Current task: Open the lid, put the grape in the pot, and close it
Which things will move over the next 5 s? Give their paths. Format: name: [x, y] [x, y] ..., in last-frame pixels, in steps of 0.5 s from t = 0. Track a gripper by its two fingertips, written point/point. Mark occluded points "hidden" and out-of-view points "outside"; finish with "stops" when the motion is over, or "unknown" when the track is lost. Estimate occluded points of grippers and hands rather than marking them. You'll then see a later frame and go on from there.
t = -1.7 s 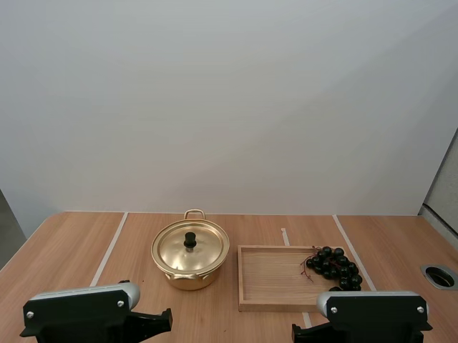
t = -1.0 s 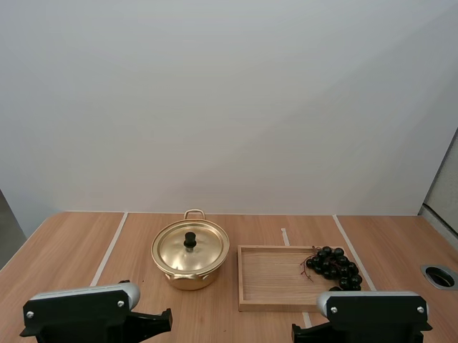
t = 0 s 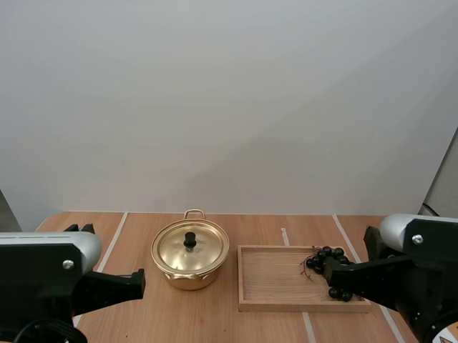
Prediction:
gold pot lid with black knob: [190, 247] [190, 247] [190, 247] [190, 247] [191, 245] [188, 191] [170, 137] [151, 126] [152, 125] [137, 63] [79, 16]
bunch of dark grapes: [335, 270] [335, 270] [335, 270] [335, 270] [335, 270] [335, 270] [335, 270] [335, 270] [334, 270] [328, 227] [236, 209]
left gripper: [88, 229]/[141, 282] [143, 222]/[174, 258] [198, 214]/[206, 234] [200, 221]/[208, 238] [200, 225]/[210, 237] [197, 177]/[208, 196] [180, 131]/[194, 164] [163, 120]/[180, 159] [164, 119]/[181, 159] [153, 51]/[172, 99] outside
right gripper: [327, 270]/[371, 232] [329, 272]/[363, 235] [331, 273]/[354, 239] [331, 274]/[355, 242] [332, 280]/[356, 247] [329, 263]/[351, 243] [308, 252]/[326, 239] [305, 266]/[326, 251] [303, 268]/[323, 252] [301, 234]/[318, 216] [224, 236]/[235, 215]

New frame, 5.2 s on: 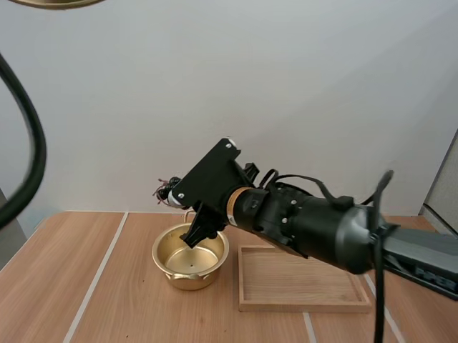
gold pot lid with black knob: [52, 0] [55, 0] [64, 0] [108, 68] [172, 182] [185, 221] [190, 245] stops
bunch of dark grapes: [190, 206] [192, 243] [193, 258] [193, 258] [193, 258] [193, 258] hidden hidden hidden hidden hidden
left gripper: outside outside outside outside [186, 164]/[198, 182] [195, 201]/[205, 216] [199, 221]/[208, 236] [192, 207]/[204, 230] [163, 192]/[190, 259] [127, 196]/[174, 279] [129, 243]/[175, 307]
right gripper: [185, 242]/[194, 219] [179, 245]/[182, 222] [200, 237]/[212, 208] [256, 248]/[281, 210] [323, 274]/[356, 229] [325, 284]/[358, 239] [325, 287]/[359, 243] [326, 275]/[362, 235] [324, 253]/[362, 219] [316, 254]/[357, 205] [299, 295]/[339, 245]

